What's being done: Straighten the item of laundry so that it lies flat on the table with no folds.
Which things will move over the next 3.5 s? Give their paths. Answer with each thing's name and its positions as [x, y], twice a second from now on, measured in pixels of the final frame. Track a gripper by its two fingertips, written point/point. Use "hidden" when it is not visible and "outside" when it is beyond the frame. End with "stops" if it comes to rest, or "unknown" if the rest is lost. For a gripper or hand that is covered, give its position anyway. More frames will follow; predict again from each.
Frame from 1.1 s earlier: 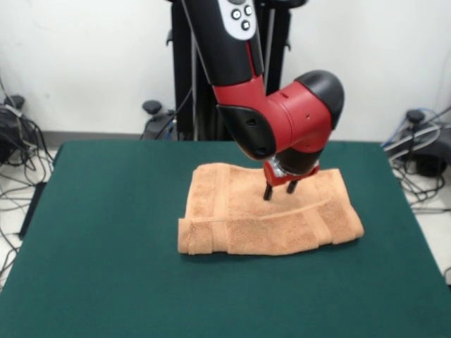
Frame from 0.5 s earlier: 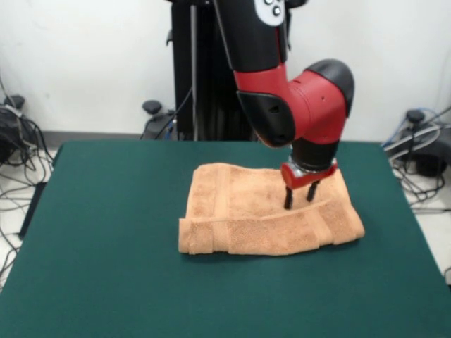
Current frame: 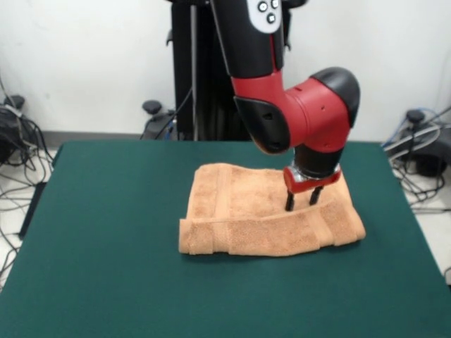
orange towel: [270, 211] [270, 212] [269, 213] [270, 215] [272, 224] [273, 231] stops
gripper: [311, 205]/[295, 210] [311, 206]/[294, 211] [309, 208]/[291, 213] [306, 220]/[286, 224] [306, 232]/[285, 235] [306, 237]/[285, 241] [306, 240]/[285, 243] [314, 235]/[291, 237]

